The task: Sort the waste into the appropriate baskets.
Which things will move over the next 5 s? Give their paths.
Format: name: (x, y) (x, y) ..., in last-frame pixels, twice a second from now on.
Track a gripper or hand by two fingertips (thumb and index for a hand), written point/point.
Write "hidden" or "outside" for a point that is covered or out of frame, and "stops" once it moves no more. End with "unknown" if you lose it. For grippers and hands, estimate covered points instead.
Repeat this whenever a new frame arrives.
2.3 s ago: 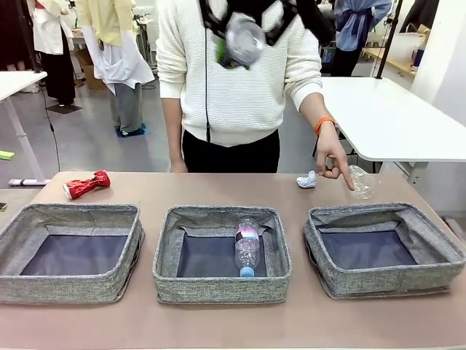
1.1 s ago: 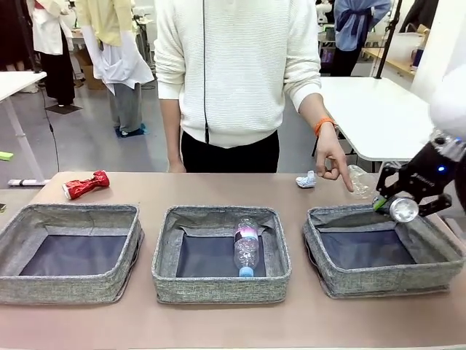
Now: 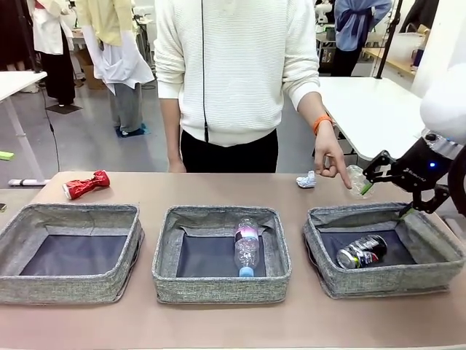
hand on the left: (183, 177)/(178, 188) (180, 177)/(175, 188) (169, 178)/(165, 189) (159, 179)/(155, 190) (157, 179)/(152, 190) (162, 179)/(158, 190) (167, 179)/(163, 190) (170, 179)/(166, 190) stops
hand on the right: (333, 169)/(349, 187) (299, 164)/(310, 177) (250, 166)/(255, 174) (253, 177)/(258, 187) (252, 177)/(257, 187) (264, 166)/(269, 176) (276, 155)/(280, 164) (282, 149)/(289, 160) (284, 146)/(298, 160) (285, 145)/(301, 161) (286, 145)/(302, 161)
robot's right gripper: (401, 217)/(366, 193) (383, 215)/(347, 192) (382, 181)/(370, 132) (389, 197)/(379, 147) (391, 191)/(380, 140) (391, 191)/(381, 141) (391, 191)/(381, 141) (391, 191)/(381, 141) (391, 191)/(381, 141) (349, 178)/(331, 146) (348, 159)/(323, 151)

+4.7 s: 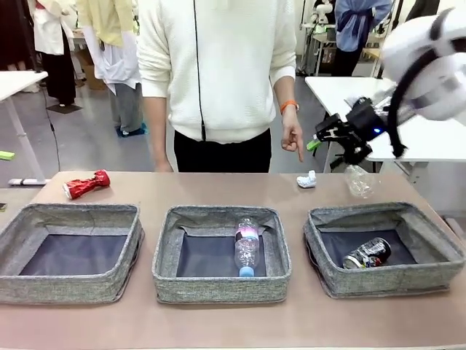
crumpled white paper: (307, 181) (307, 181) (307, 181) (307, 181) (307, 181) (307, 181) (308, 180) (308, 181) (338, 169) (354, 153) (349, 147)
hand on the left: (172, 179)/(167, 190) (173, 179)/(168, 190) (173, 179)/(169, 190) (173, 179)/(168, 190) (172, 179)/(167, 190) (172, 179)/(167, 190) (172, 179)/(167, 190) (172, 179)/(167, 190) (172, 179)/(167, 190) (169, 179)/(164, 190) (160, 179)/(156, 190)
hand on the right: (285, 145)/(301, 161) (286, 145)/(302, 161) (287, 145)/(303, 161) (285, 146)/(301, 162) (284, 146)/(299, 163) (285, 146)/(300, 163) (285, 147)/(300, 163) (285, 147)/(301, 163) (281, 149)/(288, 159) (268, 166)/(272, 175) (254, 176)/(259, 187)
robot's right gripper: (332, 167)/(310, 149) (344, 161)/(320, 152) (337, 172)/(316, 171) (320, 171)/(302, 175) (320, 173)/(302, 176) (312, 177)/(309, 177) (312, 178)/(308, 178) (310, 178)/(310, 178) (322, 171)/(321, 171) (358, 135)/(358, 135) (350, 139)/(349, 139)

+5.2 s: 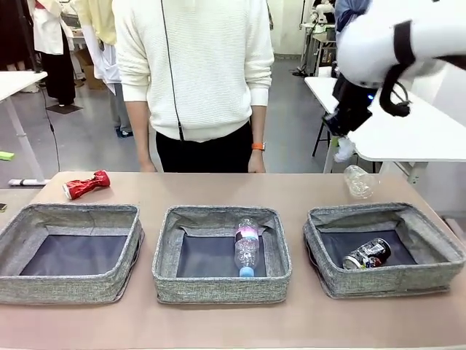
crumpled white paper: (344, 149) (309, 104) (276, 76) (250, 55) (248, 54) (249, 54) (249, 54) (249, 54) (249, 54) (237, 65) (174, 118)
hand on the left: (156, 179)/(151, 190) (157, 179)/(153, 190) (163, 178)/(159, 189) (169, 178)/(165, 189) (175, 177)/(171, 188) (178, 175)/(173, 185) (180, 172)/(174, 182) (175, 168)/(168, 177) (143, 158)/(128, 169) (124, 155)/(95, 177) (124, 156)/(95, 177)
hand on the right: (250, 176)/(255, 187) (252, 176)/(257, 186) (254, 177)/(259, 187) (256, 178)/(261, 188) (261, 179)/(265, 189) stops
robot's left gripper: (14, 160)/(6, 206) (14, 160)/(6, 206) (14, 160)/(6, 206) (14, 160)/(6, 206) (14, 160)/(6, 206) (14, 160)/(6, 206) (14, 160)/(6, 206) (14, 160)/(6, 206) (14, 160)/(6, 206) (14, 160)/(6, 206) outside
robot's right gripper: (338, 143)/(338, 143) (304, 100)/(303, 100) (261, 75)/(261, 75) (243, 49)/(242, 49) (244, 51)/(243, 51) (244, 51)/(243, 51) (244, 51)/(243, 51) (244, 51)/(243, 51) (244, 51)/(243, 51) (244, 51)/(243, 51) (191, 75)/(190, 75)

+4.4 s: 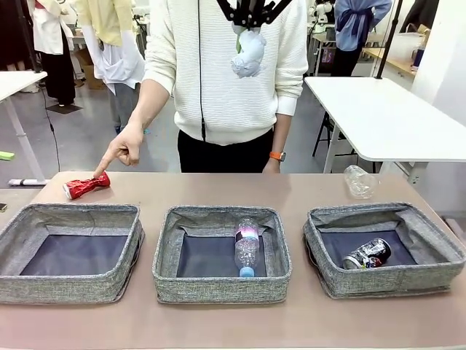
crumpled white paper: (249, 54) (187, 107) (124, 160) (87, 192) (68, 221) (114, 244) (110, 244) (106, 244) stops
hand on the left: (124, 155)/(95, 176) (124, 156)/(95, 177) (124, 156)/(95, 177) (124, 156)/(95, 177) (125, 156)/(98, 179) (126, 157)/(100, 181) (142, 166)/(125, 184) (158, 175)/(150, 188) (163, 179)/(158, 190) (161, 179)/(156, 190) (159, 175)/(153, 186)
hand on the right: (263, 180)/(267, 190) (263, 180)/(267, 190) (263, 180)/(267, 190) (264, 180)/(268, 190) (264, 180)/(268, 190) (264, 180)/(268, 190) (256, 179)/(261, 190) (248, 179)/(253, 189) stops
robot's left gripper: (14, 160)/(6, 206) (7, 167)/outside outside outside outside outside outside outside outside outside (25, 123)/(29, 170)
robot's right gripper: (244, 51)/(243, 51) (219, 64)/(218, 64) (81, 173)/(80, 174) (74, 184)/(73, 184) (52, 212)/(50, 213) (62, 205)/(48, 212) (74, 196)/(42, 209) (91, 182)/(57, 194) (197, 163)/(172, 166) (196, 169)/(171, 172) (254, 144)/(244, 119)

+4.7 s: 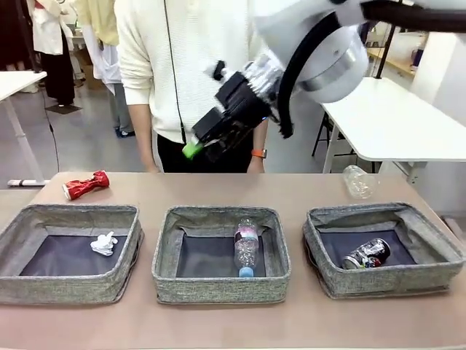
hand on the left: (160, 179)/(155, 190) (158, 173)/(151, 184) (155, 167)/(147, 178) (153, 162)/(142, 172) (150, 156)/(138, 167) (148, 151)/(134, 161) (146, 145)/(130, 155) (133, 139)/(110, 151) (134, 140)/(111, 152) (134, 141)/(112, 154) (135, 142)/(113, 156)
hand on the right: (248, 179)/(253, 189) (250, 179)/(255, 189) (253, 180)/(258, 190) (256, 180)/(261, 191) (259, 181)/(264, 191) (262, 182)/(267, 192) (265, 182)/(269, 192) (268, 181)/(272, 191) stops
robot's left gripper: outside (49, 124)/(55, 170) (60, 152)/(64, 196) (60, 154)/(64, 198) (60, 154)/(64, 198) (60, 154)/(64, 198) (60, 154)/(64, 197) (64, 163)/(64, 203) (91, 170)/(65, 183) (88, 166)/(57, 170) (95, 171)/(65, 174)
robot's right gripper: (212, 156)/(190, 149) (289, 147)/(293, 112) (368, 183)/(381, 142) (368, 183)/(381, 142) (368, 183)/(381, 142) (384, 199)/(397, 158) (366, 185)/(377, 144) stops

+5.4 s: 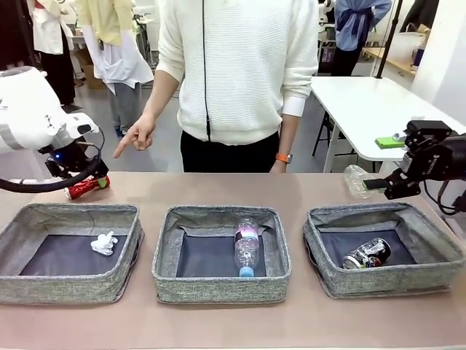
crushed red can: (87, 185) (88, 182) (89, 179) stops
robot's left gripper: (103, 185)/(76, 184) (108, 187)/(83, 186) (110, 188)/(85, 187) (107, 189)/(82, 187) (84, 170)/(67, 159) (58, 172)/(68, 156) (72, 163)/(88, 146) (74, 170)/(90, 153) (75, 184)/(90, 169) (77, 185)/(92, 171) (87, 182)/(89, 180)

